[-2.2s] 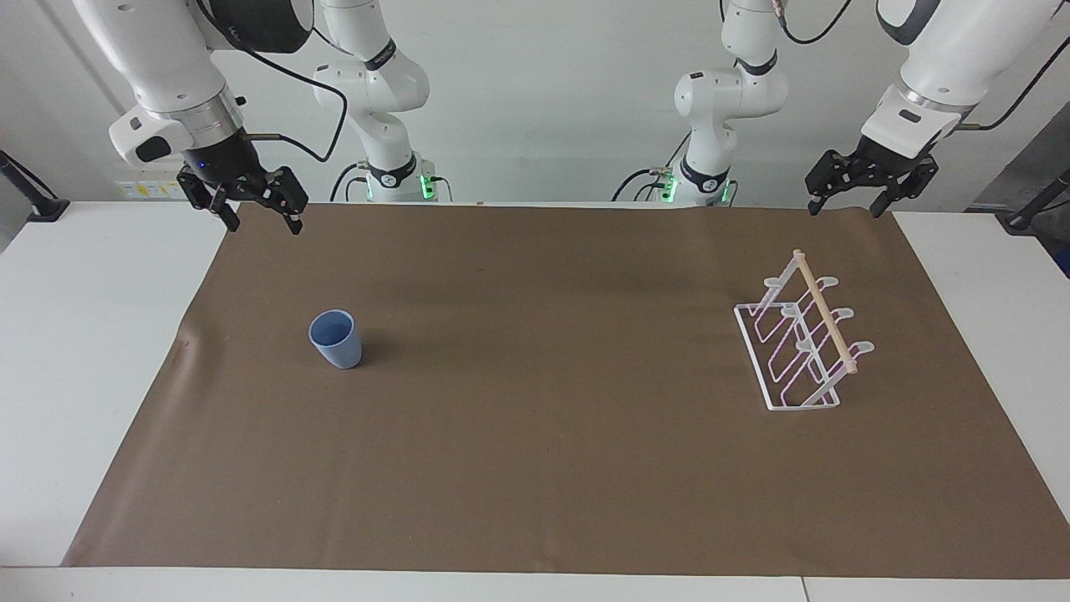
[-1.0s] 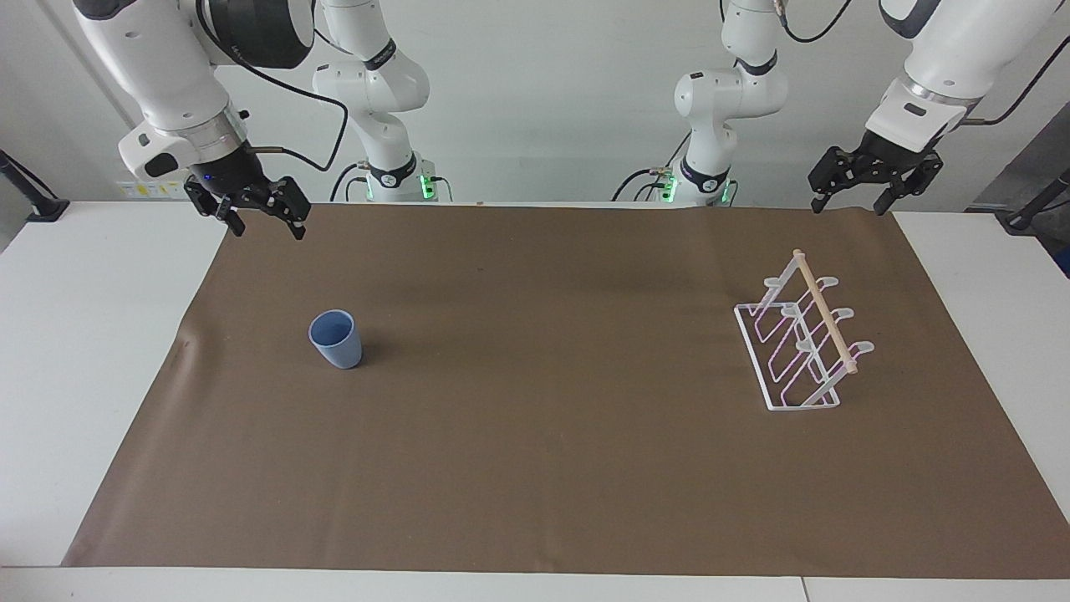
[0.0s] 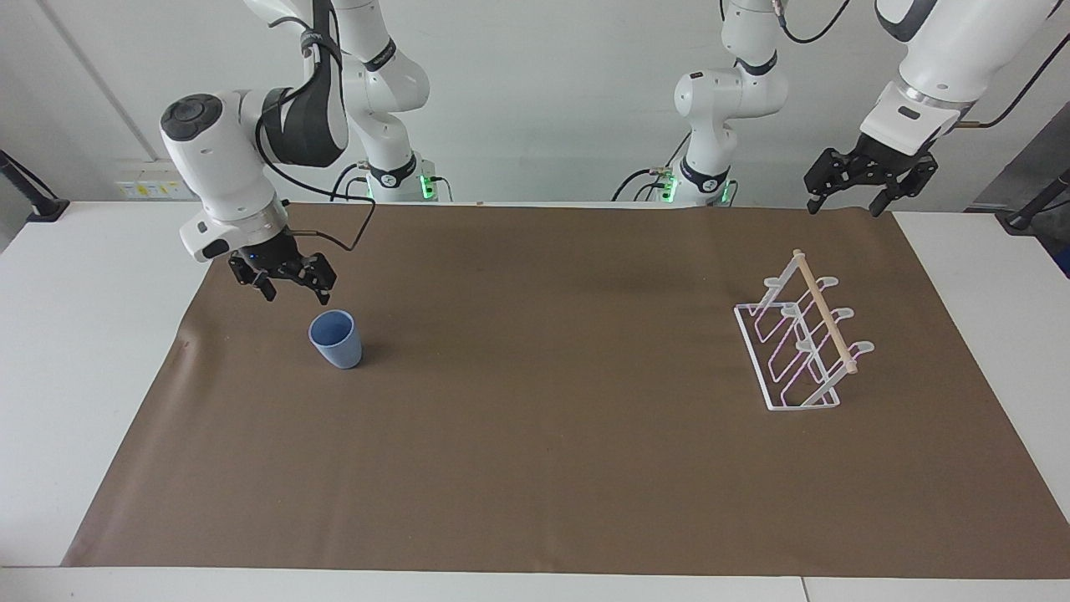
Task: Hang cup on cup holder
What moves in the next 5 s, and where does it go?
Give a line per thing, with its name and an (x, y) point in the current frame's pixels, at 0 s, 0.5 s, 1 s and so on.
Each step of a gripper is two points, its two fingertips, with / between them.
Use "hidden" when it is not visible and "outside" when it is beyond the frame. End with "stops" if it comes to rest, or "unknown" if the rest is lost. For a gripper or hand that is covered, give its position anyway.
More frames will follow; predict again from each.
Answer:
blue plastic cup: (336, 339) (336, 339) (336, 339) (336, 339) (338, 339) (339, 338) (331, 342) (315, 332) (301, 306) (289, 279) (306, 260)
robot's left gripper: (815, 209)/(874, 211) (814, 210)/(872, 211) (811, 212)/(869, 212) (809, 212)/(867, 212) (808, 212)/(866, 212) (808, 212)/(866, 212) (808, 212)/(866, 211) (809, 216)/(862, 208) (795, 223)/(829, 207) (786, 222)/(804, 206) (766, 216)/(770, 197)
robot's right gripper: (274, 298)/(324, 301) (287, 333)/(335, 335) (295, 331)/(341, 333) (299, 332)/(340, 333) (320, 335)/(323, 335) (320, 335)/(322, 335) (312, 338)/(314, 338) (293, 329)/(296, 329) (277, 308)/(279, 308) (264, 275)/(267, 275) (269, 254)/(272, 254)

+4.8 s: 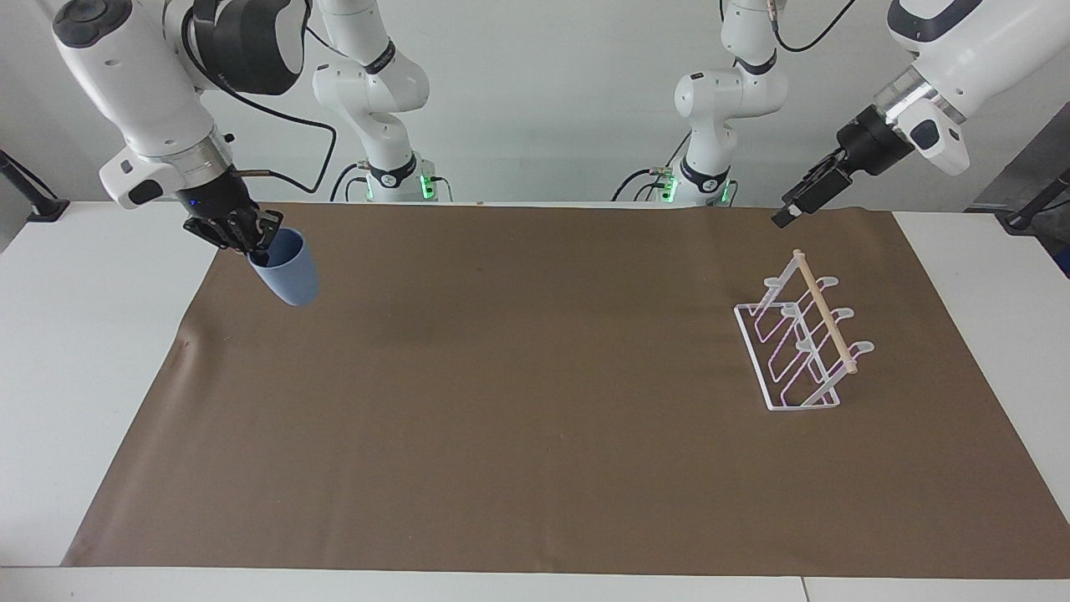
blue plastic cup: (284, 268) (332, 250) (399, 220) (469, 184) (541, 161) (588, 148) (606, 141) (607, 140) (604, 139) (600, 139) (606, 153)
robot's left gripper: (778, 221)/(787, 202) (757, 213)/(756, 193) (748, 207)/(733, 183) (717, 201)/(700, 173) (662, 192)/(645, 161) (629, 185)/(611, 151) (619, 184)/(601, 149) (620, 177)/(602, 142) (614, 171)/(599, 143) (611, 170)/(596, 143) (618, 182)/(605, 157)
robot's right gripper: (260, 262)/(262, 262) (307, 250)/(310, 250) (374, 226)/(376, 225) (444, 195)/(446, 194) (516, 174)/(518, 172) (560, 162)/(562, 161) (580, 154)/(583, 152) (580, 155)/(582, 153) (580, 154)/(581, 152) (569, 160)/(587, 147) (546, 167)/(586, 138)

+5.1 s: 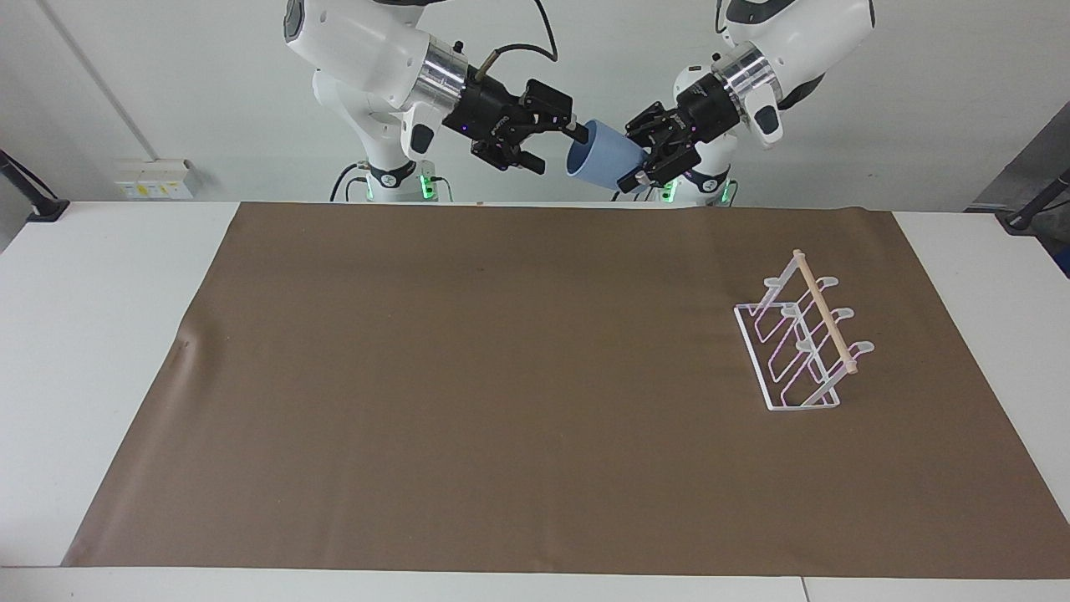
blue plastic cup: (607, 155) (653, 196) (695, 218) (769, 241) (838, 269) (852, 320) (840, 339) (827, 341) (817, 339) (804, 348) (787, 366)
robot's left gripper: (620, 185)/(608, 161) (667, 220)/(657, 200) (705, 238)/(703, 220) (787, 260)/(797, 241) (850, 285)/(870, 263) (860, 339)/(884, 314) (848, 358)/(872, 334) (831, 362)/(857, 338) (821, 360)/(847, 336) (813, 359)/(845, 331) (822, 357)/(854, 329)
robot's right gripper: (546, 167)/(586, 138) (526, 185)/(568, 158) (449, 234)/(502, 206) (377, 256)/(438, 240) (281, 267)/(343, 260) (255, 258)/(319, 256) (246, 238)/(309, 237) stops

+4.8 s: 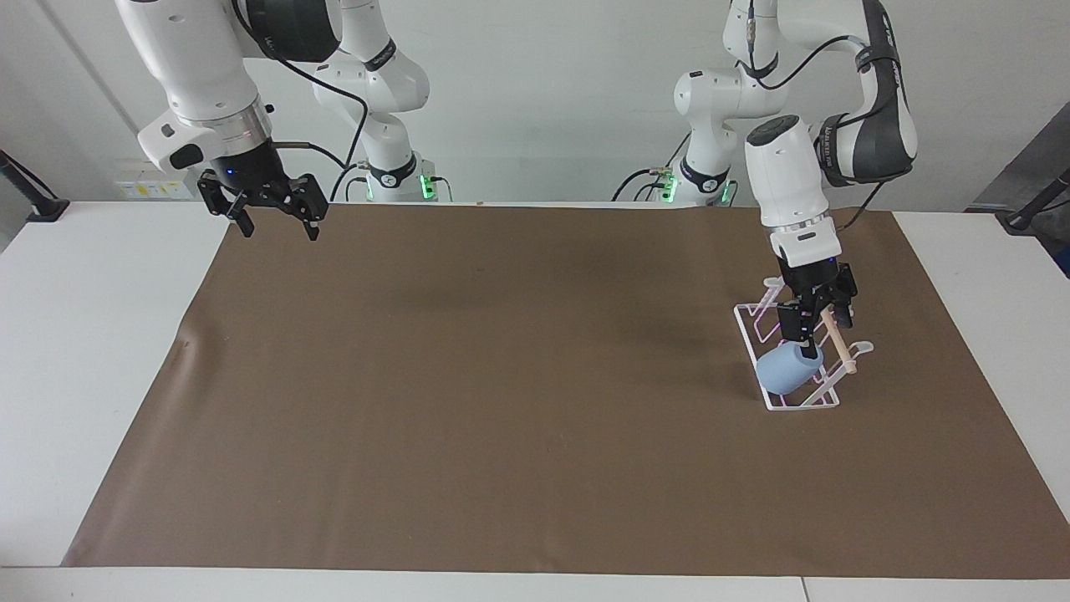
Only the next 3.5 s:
robot's left gripper: (816, 358)/(848, 329) (826, 355)/(854, 328) (823, 341)/(860, 317) (817, 287)/(868, 274) (815, 240)/(874, 236) (802, 235)/(859, 236) (811, 207)/(870, 207) (813, 212)/(872, 212)

